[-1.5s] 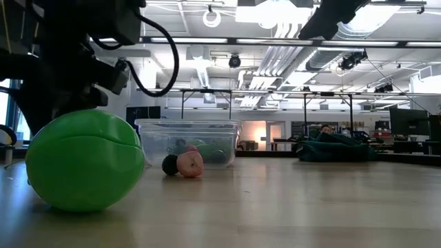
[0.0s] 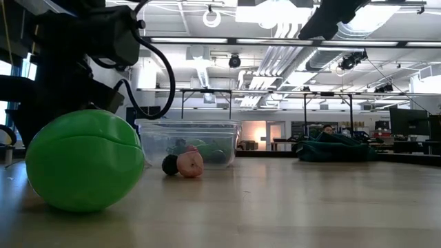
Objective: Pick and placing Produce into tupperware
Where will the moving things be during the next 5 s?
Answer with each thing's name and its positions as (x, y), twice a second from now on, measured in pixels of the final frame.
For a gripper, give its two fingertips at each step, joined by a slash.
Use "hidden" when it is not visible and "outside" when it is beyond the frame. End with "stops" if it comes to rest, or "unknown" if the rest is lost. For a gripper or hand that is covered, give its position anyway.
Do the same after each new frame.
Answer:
small red cherry: hidden hidden (95, 109) (125, 86) (164, 81) (179, 112) (175, 131) (171, 136) (172, 139) (170, 154) (170, 154)
robot's left gripper: (50, 164)/(40, 165) (52, 164)/(41, 165) (75, 141)/(67, 141) (135, 83)/(132, 82) (169, 80)/(167, 80) (185, 117)/(181, 117) (177, 133)/(173, 132) (173, 138)/(168, 138) (176, 138)/(171, 137) (173, 134)/(165, 133) (165, 75)/(160, 73)

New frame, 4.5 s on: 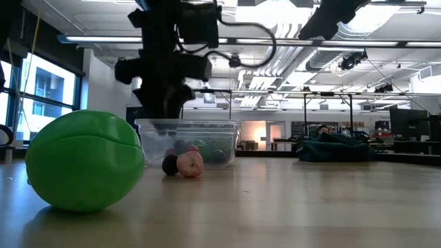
small red cherry: hidden hidden hidden hidden hidden hidden hidden hidden hidden (163, 51) (186, 86)
robot's left gripper: (173, 134)/(165, 133) (165, 75)/(160, 73) (115, 79)/(102, 79) (122, 134)/(109, 137) (124, 143)/(110, 144) (124, 163)/(110, 165) (124, 163)/(110, 165) (122, 163)/(112, 165) (130, 140)/(120, 141) (168, 56)/(164, 56) (190, 83)/(186, 83)

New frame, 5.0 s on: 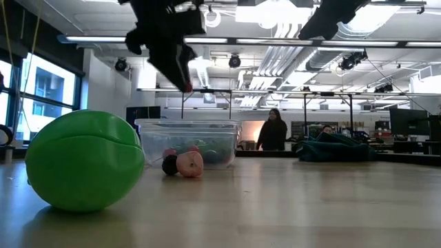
small red cherry: (170, 154) (170, 154) (170, 154) (170, 155) (169, 155) (168, 155) (168, 155) (168, 155) (168, 155) (166, 155) (161, 155)
small red cherry: (186, 86) (183, 116) (181, 135) (180, 139) (177, 143) (177, 143) (177, 143) (177, 143) (177, 143) (176, 145) (173, 152)
robot's left gripper: (190, 83)/(186, 83) (186, 127)/(182, 127) (185, 136)/(181, 136) (188, 136)/(182, 137) (181, 102)/(173, 100) (137, 48)/(124, 42) (76, 69)/(55, 64) (57, 139)/(33, 137) (88, 141)/(75, 137) (95, 171)/(81, 168) (105, 168)/(77, 172)

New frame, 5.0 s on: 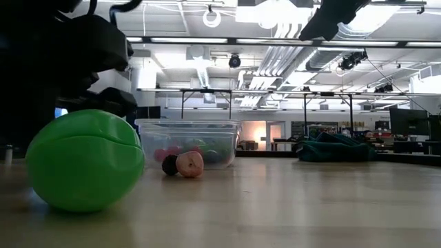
red strawberry with green leaves: hidden hidden hidden hidden hidden hidden hidden (136, 131) (160, 86) (191, 40) (183, 105)
robot's left gripper: (105, 168)/(77, 172) (116, 161)/(82, 171) (125, 155)/(87, 161) (126, 165)/(87, 172) (129, 167)/(91, 174) (135, 162)/(99, 169) (130, 162)/(106, 167) (139, 153)/(114, 157) (172, 92)/(152, 97) (205, 33)/(195, 36) (190, 109)/(181, 109)

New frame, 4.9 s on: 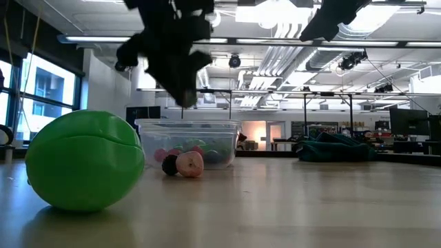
red strawberry with green leaves: (185, 96) (176, 131) (175, 134) (173, 137) (173, 140) stops
robot's left gripper: (195, 94)/(187, 95) (187, 128)/(179, 128) (187, 128)/(178, 128) (185, 135)/(177, 135) (186, 135)/(176, 136) (197, 118)/(185, 117) (203, 66)/(185, 56) (204, 63)/(179, 66) (210, 125)/(179, 131) (210, 141)/(171, 148) (210, 160)/(170, 167)

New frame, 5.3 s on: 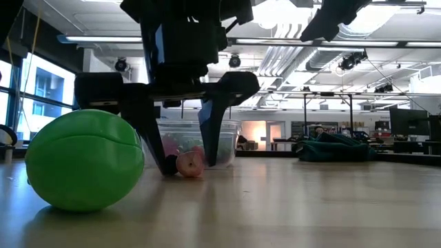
peach-coloured fruit: (190, 164) (187, 164) (186, 164) (182, 164) (184, 164) (197, 122) (205, 100) (205, 113) (204, 125) (203, 133) (202, 136)
robot's left gripper: (212, 159)/(173, 166) (204, 162)/(166, 167) (203, 162)/(164, 166) (199, 162)/(180, 164) (201, 162)/(181, 164) (210, 138)/(190, 138) (233, 28)/(214, 25) (238, 41)/(227, 38) (216, 109)/(208, 107) (209, 137)/(201, 136) (210, 137)/(203, 136)

